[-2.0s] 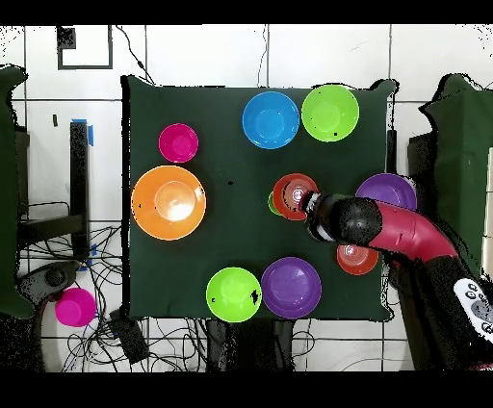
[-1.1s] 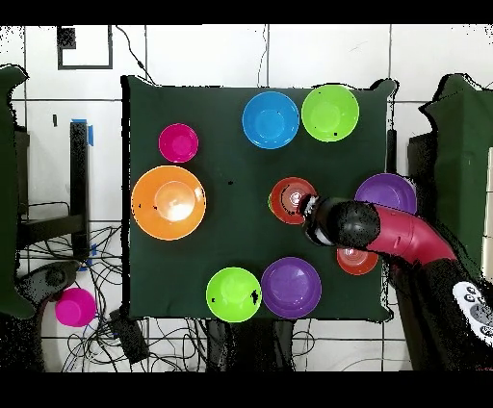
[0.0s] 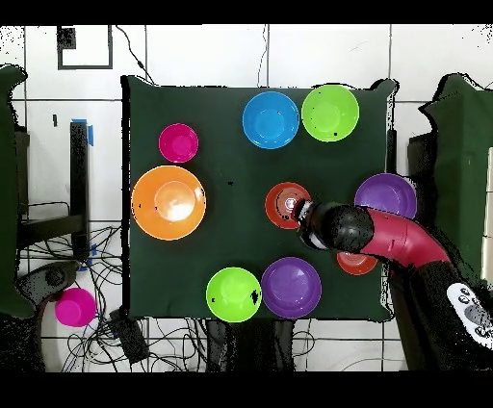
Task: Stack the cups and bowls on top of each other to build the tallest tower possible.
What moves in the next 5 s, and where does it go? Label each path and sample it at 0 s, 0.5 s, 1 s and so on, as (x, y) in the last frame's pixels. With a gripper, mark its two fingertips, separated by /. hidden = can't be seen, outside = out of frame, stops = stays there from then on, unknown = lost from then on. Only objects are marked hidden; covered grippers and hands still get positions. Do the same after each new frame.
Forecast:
red bowl: (288, 206) (287, 206) (282, 204) (276, 201) (277, 195) (280, 190) (279, 191) (279, 194) (282, 193) (281, 196) (280, 199)
gripper: (308, 212)/(308, 212) (308, 212)/(308, 212) (303, 210)/(303, 210) (296, 206)/(296, 206) (297, 201)/(297, 201) (301, 193)/(301, 193) (297, 197)/(297, 197) (297, 202)/(297, 202) (304, 200)/(304, 200) (303, 201)/(303, 201) (300, 205)/(300, 205)

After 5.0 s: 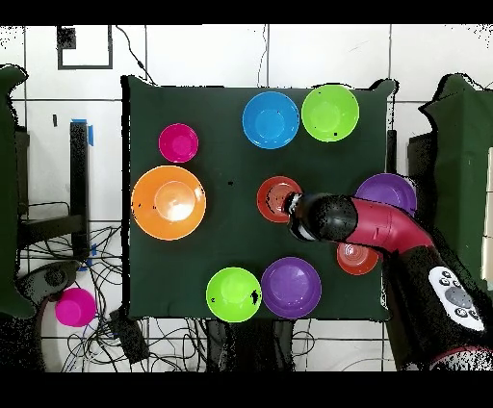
red bowl: (280, 199) (279, 203) (278, 205) (276, 212) (278, 214) (281, 213) (283, 210) (287, 203) (289, 199) stops
gripper: (300, 206)/(300, 206) (299, 210)/(299, 210) (299, 212)/(299, 212) (296, 216)/(296, 216) (298, 216)/(298, 216) (301, 213)/(301, 213) (303, 210)/(303, 210) (306, 208)/(306, 208) (308, 207)/(308, 207) stops

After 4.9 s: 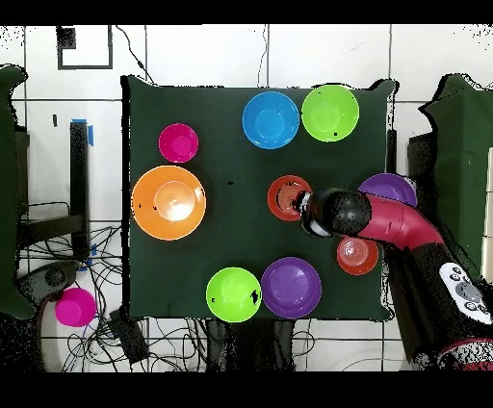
red bowl: (290, 198) (290, 196) (289, 196) (288, 196) (288, 196) (288, 195) (288, 192) (281, 190) (276, 191) (275, 192) (274, 194)
gripper: (309, 205)/(309, 205) (308, 204)/(308, 204) (308, 204)/(308, 204) (308, 204)/(308, 204) (307, 204)/(307, 204) (310, 202)/(310, 202) (308, 199)/(308, 199) (301, 197)/(301, 197) (297, 198)/(297, 198) stops

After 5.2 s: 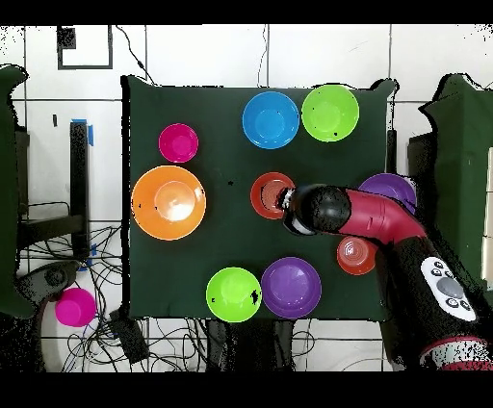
gripper: (294, 202)/(294, 202) (292, 205)/(292, 205) (294, 205)/(294, 205) (298, 204)/(298, 204) (302, 205)/(302, 205) (302, 205)/(302, 205) (302, 205)/(302, 205) (301, 205)/(301, 205) (300, 205)/(300, 205) (296, 203)/(303, 207) (293, 202)/(306, 208)

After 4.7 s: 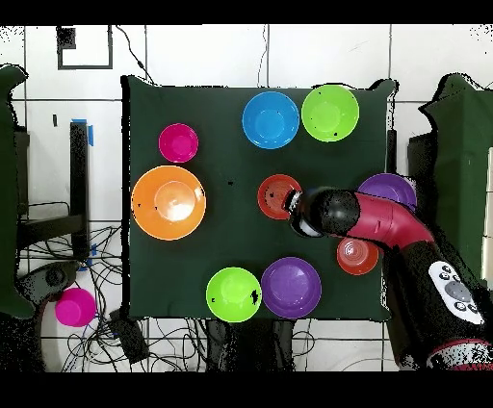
gripper: (293, 202)/(306, 208) (293, 202)/(306, 209) (294, 202)/(307, 209) (305, 199)/(319, 207) (323, 191)/(336, 201) (329, 192)/(343, 202) (323, 196)/(336, 205) (319, 200)/(331, 208) (325, 199)/(338, 207) (339, 198)/(353, 206) (346, 195)/(361, 203)

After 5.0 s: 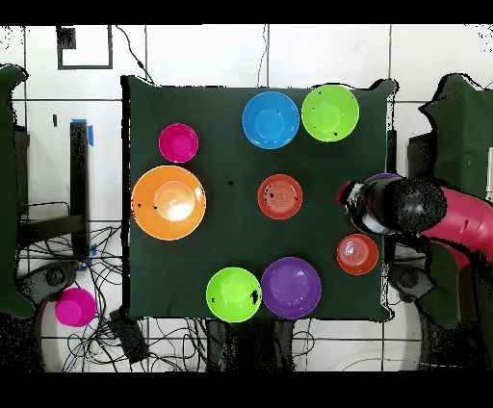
gripper: (346, 195)/(361, 203) (350, 194)/(364, 203) (351, 201)/(364, 209) (339, 206)/(352, 214) (336, 204)/(348, 212) (335, 196)/(347, 203) stops

